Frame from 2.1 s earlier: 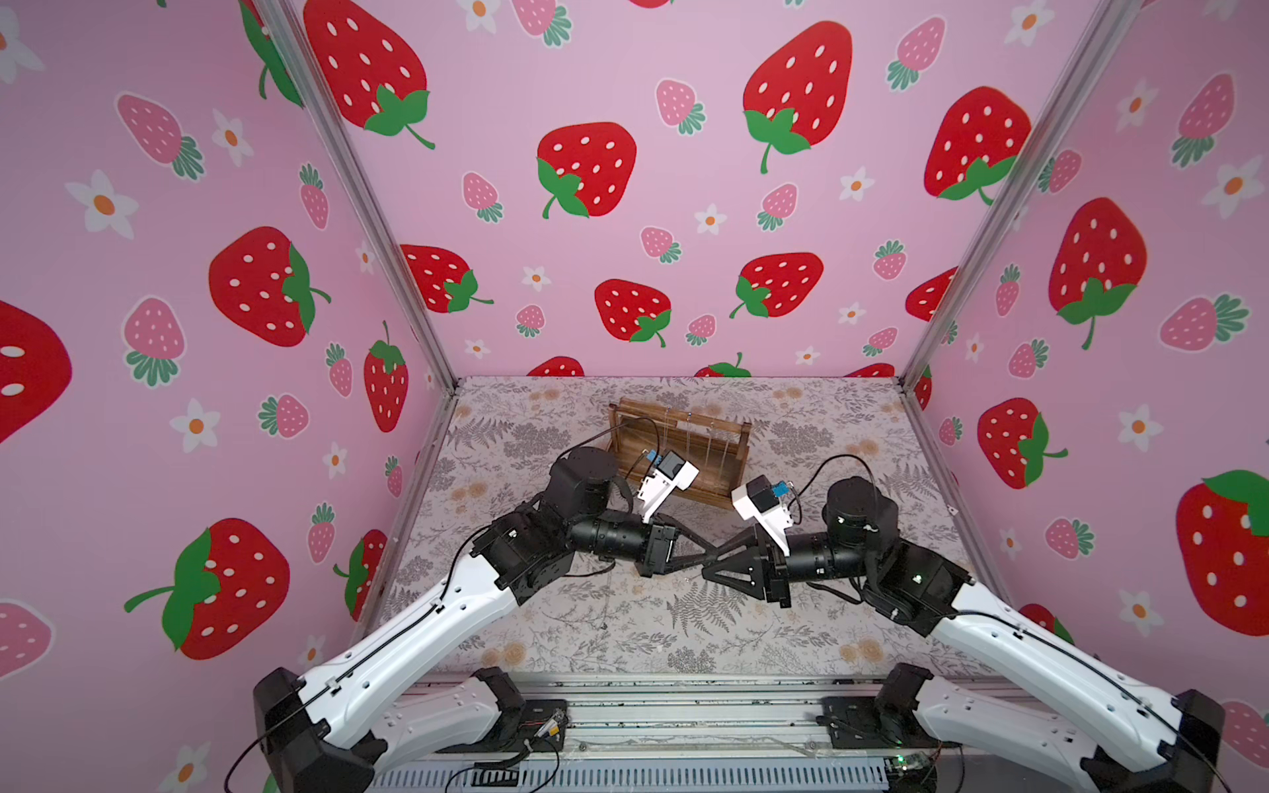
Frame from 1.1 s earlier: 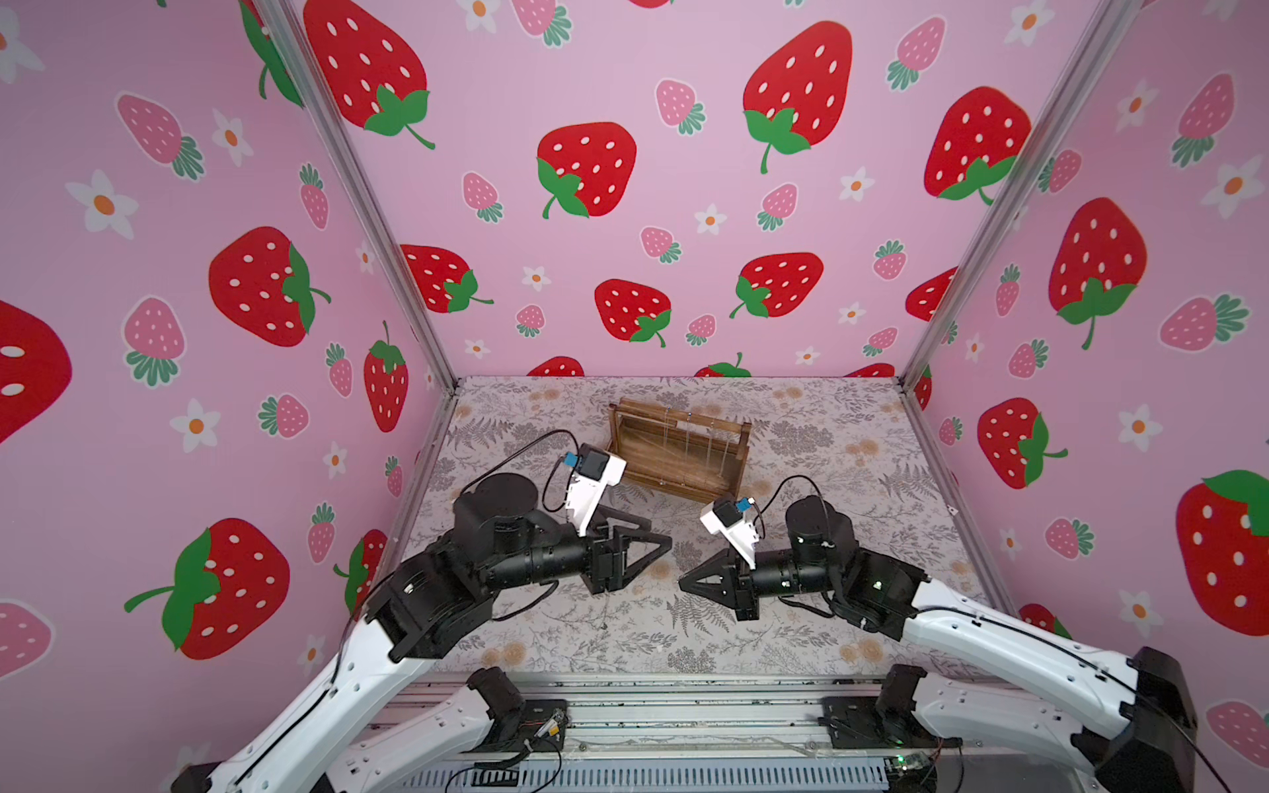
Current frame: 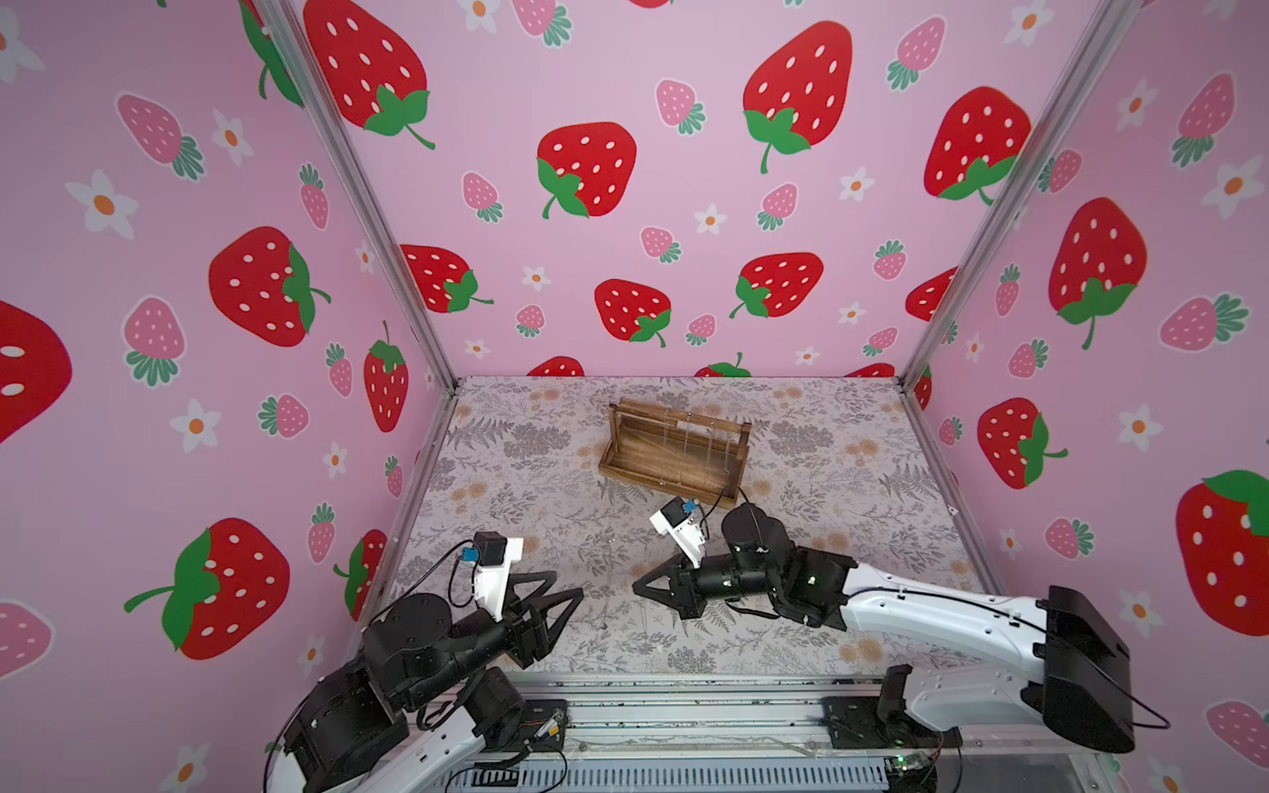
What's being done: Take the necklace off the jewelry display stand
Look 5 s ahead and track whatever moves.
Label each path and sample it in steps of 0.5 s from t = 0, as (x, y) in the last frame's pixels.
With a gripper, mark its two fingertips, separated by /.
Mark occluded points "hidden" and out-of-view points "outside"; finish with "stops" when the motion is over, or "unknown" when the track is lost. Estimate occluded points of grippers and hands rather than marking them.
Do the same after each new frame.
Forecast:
thin gold chain necklace: (637, 615) (629, 617) (629, 608) (631, 600) (632, 596) stops
robot's right gripper: (634, 591)/(634, 591) (624, 597)/(625, 596) (623, 574)/(624, 574) (628, 555)/(628, 555) (632, 549)/(633, 548) (631, 546)/(631, 546) (627, 541)/(627, 541) (626, 542)/(627, 542) (628, 537)/(629, 537) stops

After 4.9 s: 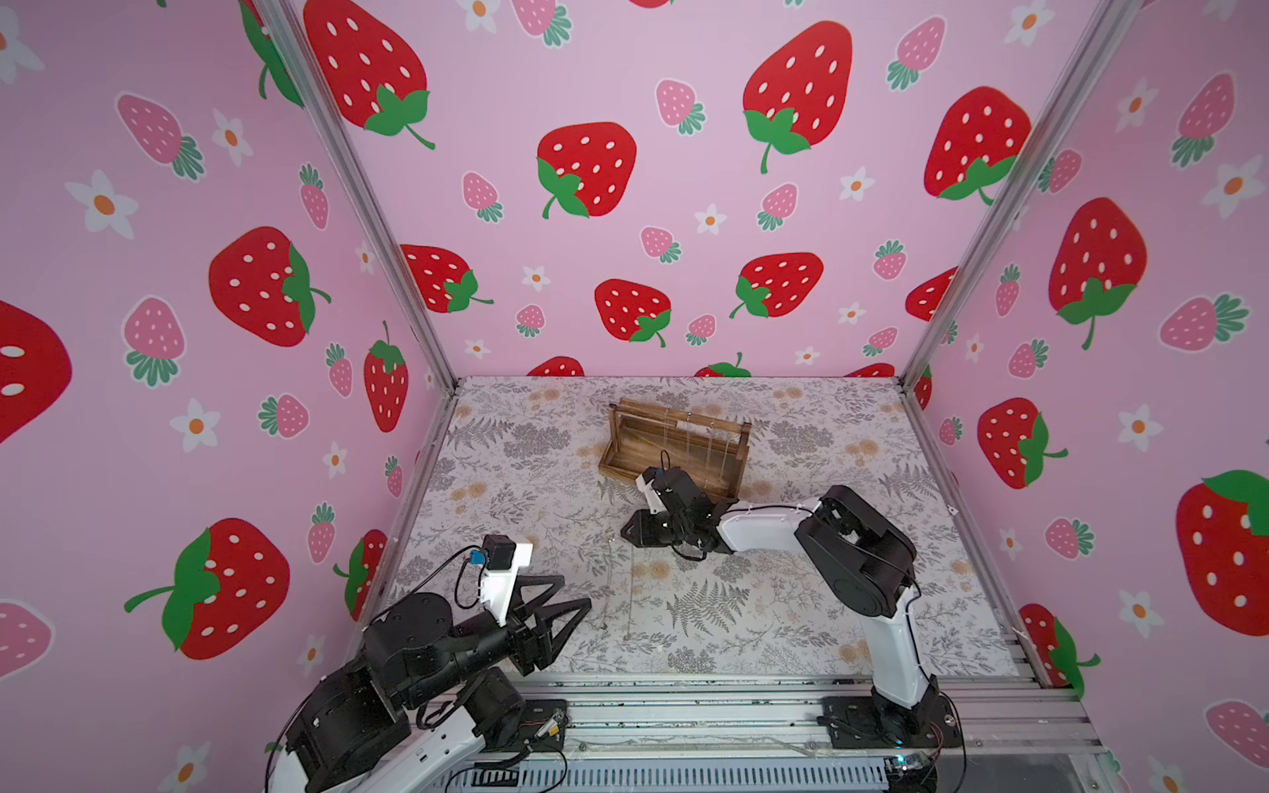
robot's left gripper: (566, 581)/(590, 602) (566, 581)/(590, 602) (574, 574)/(599, 590) (637, 509)/(665, 517) (648, 435)/(674, 440) (658, 426)/(663, 427) (658, 442)/(658, 442) (654, 462)/(654, 462) (640, 442)/(657, 444) (656, 436)/(668, 440) (660, 435)/(666, 436)
robot's right gripper: (621, 533)/(629, 533) (625, 529)/(633, 529) (681, 520)/(691, 518) (777, 533)/(789, 532) (789, 531)/(801, 530) (786, 535)/(799, 535) stops

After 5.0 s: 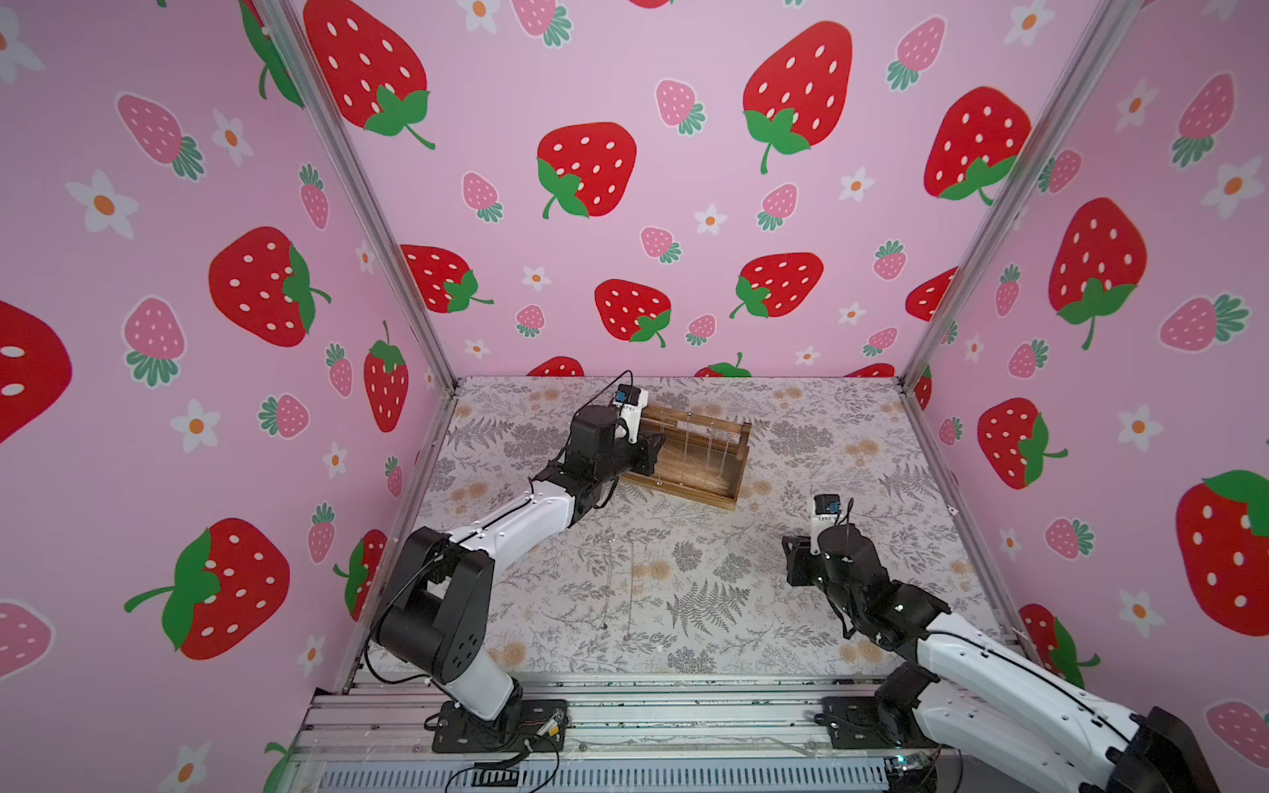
thin gold chain necklace: (664, 446) (664, 446) (664, 446) (664, 446) (664, 448) (664, 450) (664, 452) (646, 449) (628, 445) (615, 463) (617, 518)
robot's left gripper: (660, 435)/(666, 436) (666, 432)/(667, 432) (663, 433)/(668, 434) (667, 428)/(667, 428) (665, 431)/(668, 432) (664, 432)/(671, 434) (661, 438)/(669, 440) (664, 440)/(664, 440) (635, 416)/(635, 416) (594, 428)/(595, 428) (614, 481)/(614, 481)
robot's right gripper: (783, 540)/(796, 539) (784, 537)/(796, 537) (784, 537)/(795, 537) (783, 537)/(795, 537) (783, 537)/(795, 537) (783, 537)/(795, 537) (783, 537)/(795, 537) (783, 537)/(795, 537) (783, 538)/(795, 537) (772, 540)/(784, 539) (723, 545)/(733, 533)

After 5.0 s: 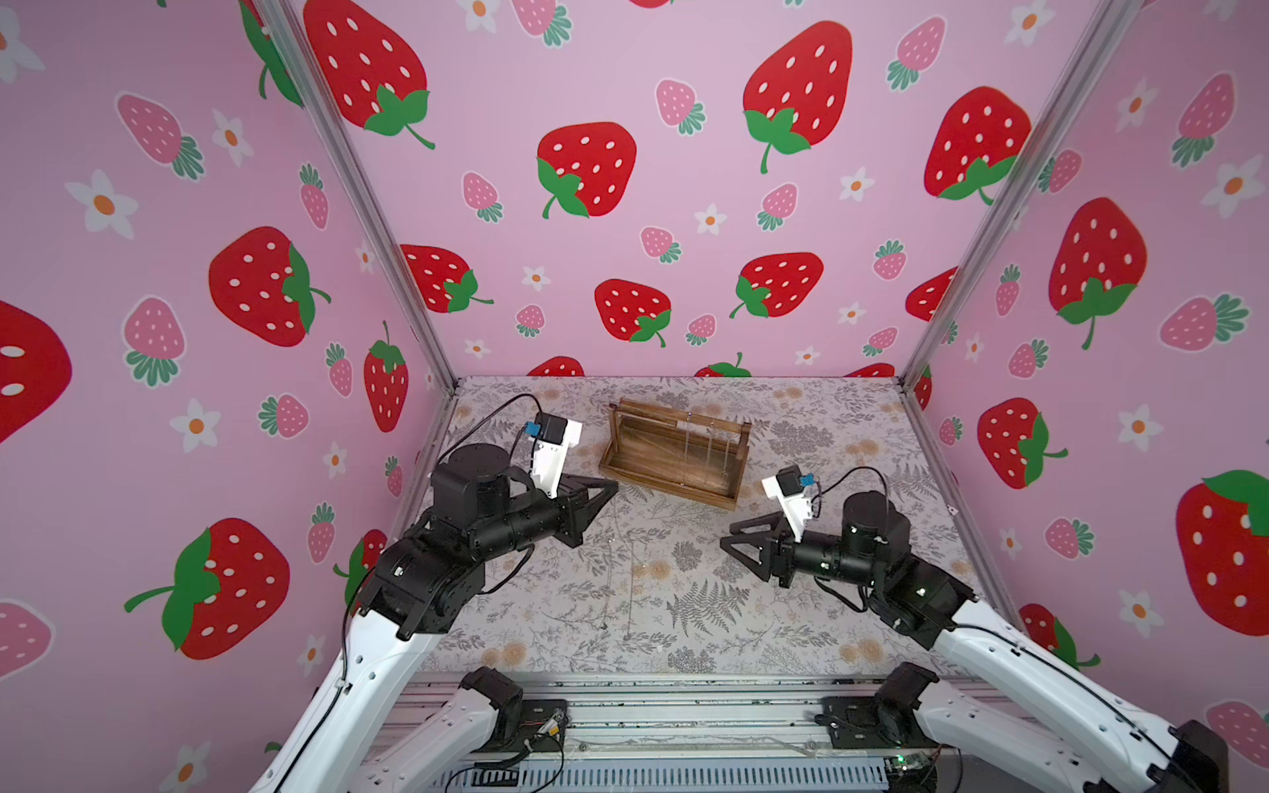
thin gold chain necklace: (617, 521) (650, 581) (658, 590) (666, 598) (670, 603) (668, 603) (668, 603) (668, 603) (668, 603) (665, 605) (650, 614)
robot's left gripper: (617, 486)/(617, 486) (654, 559)/(654, 559) (668, 575)/(669, 575) (674, 574)/(674, 574) (673, 573)/(674, 573) (670, 577)/(670, 578) (669, 575)/(669, 576) (669, 575)/(669, 576) (669, 576)/(670, 576) (668, 572)/(672, 576) (611, 549)/(627, 561)
robot's right gripper: (721, 545)/(729, 532) (692, 610)/(690, 586) (664, 598)/(667, 576) (665, 588)/(668, 574) (669, 589)/(670, 574) (665, 592)/(667, 574) (665, 604)/(667, 587) (662, 604)/(664, 589) (661, 601)/(662, 586) (662, 591)/(662, 590) (650, 596)/(650, 595)

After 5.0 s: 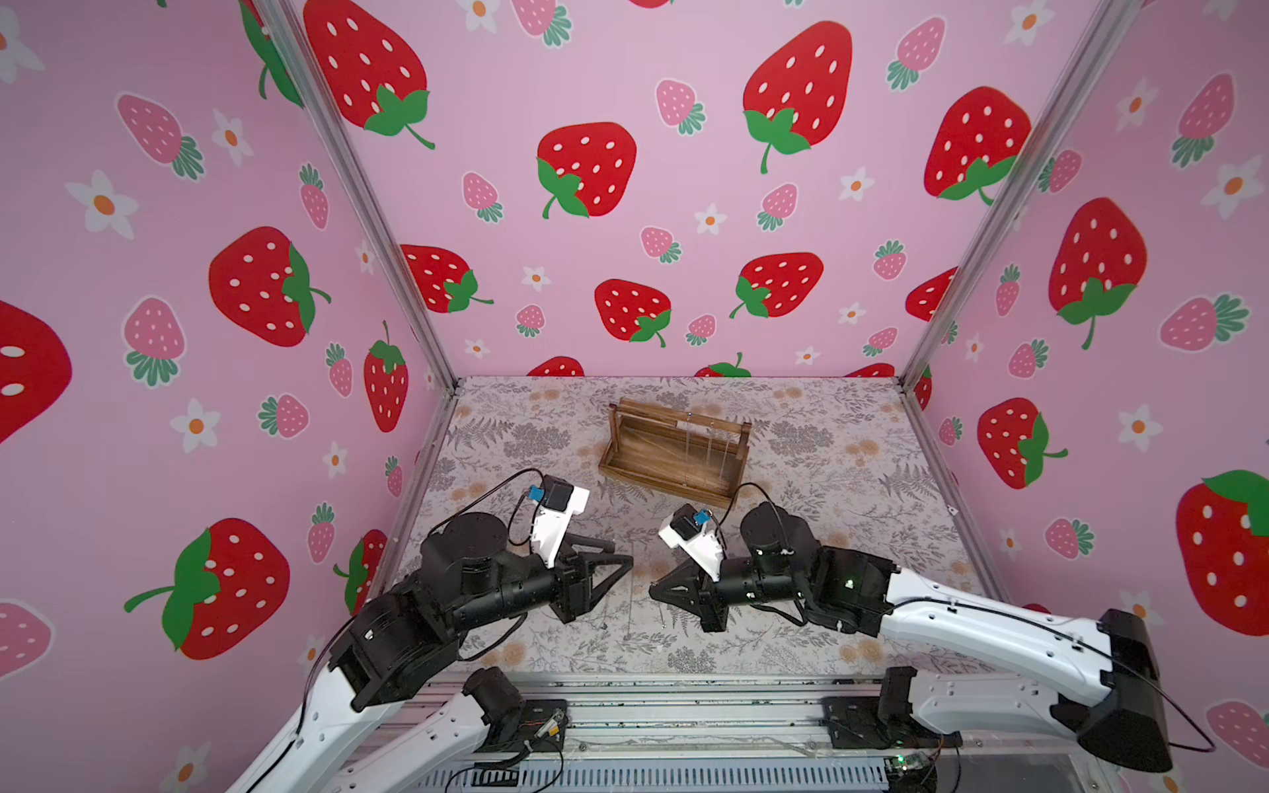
robot's left gripper: (616, 548)/(632, 561) (571, 574)/(589, 585) stops
robot's right gripper: (651, 596)/(651, 595) (646, 592)/(647, 591) (651, 609)/(651, 609) (650, 606)/(651, 605) (646, 610)/(647, 609) (642, 612)/(642, 611) (639, 611)/(639, 610) (640, 603)/(641, 602) (662, 571)/(662, 571) (666, 557)/(666, 557) (652, 550)/(652, 550)

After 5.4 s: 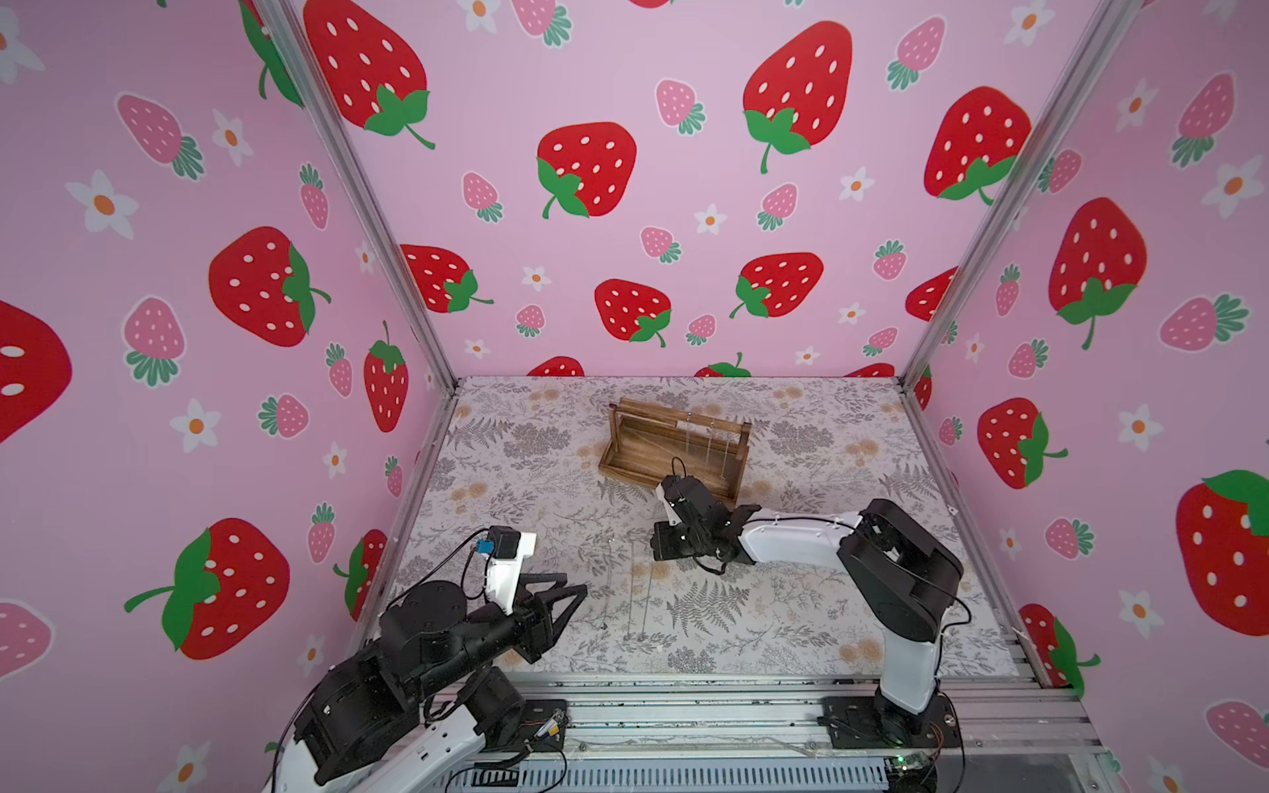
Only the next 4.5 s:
robot's left gripper: (568, 578)/(586, 589) (569, 578)/(587, 589) (569, 578)/(587, 589) (571, 580)/(589, 591) (572, 580)/(590, 591) (573, 580)/(591, 592) (587, 574)/(604, 583) (675, 503)/(693, 508) (680, 445)/(696, 450) (682, 435)/(690, 437)
robot's right gripper: (650, 544)/(650, 544) (644, 542)/(644, 542) (641, 540)/(641, 540) (641, 539)/(642, 539) (641, 538)/(643, 538) (638, 537)/(643, 536) (697, 522)/(704, 521) (773, 547)/(781, 547) stops

